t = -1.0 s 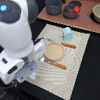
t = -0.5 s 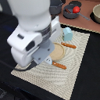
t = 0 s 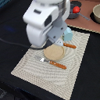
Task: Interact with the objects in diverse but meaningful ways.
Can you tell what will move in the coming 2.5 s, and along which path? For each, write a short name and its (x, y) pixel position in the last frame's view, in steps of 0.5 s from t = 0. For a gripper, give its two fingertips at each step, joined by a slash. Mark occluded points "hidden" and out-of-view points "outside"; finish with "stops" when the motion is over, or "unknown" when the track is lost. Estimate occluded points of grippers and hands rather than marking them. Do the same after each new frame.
white and blue toy knife: (56, 42) (68, 25) (73, 15) (76, 8) (76, 6) (75, 7)
gripper: (51, 39)/(55, 35) (62, 23)/(65, 20) (70, 14)/(72, 10) (74, 5)/(76, 3) (75, 2)/outside (74, 5)/(75, 3)

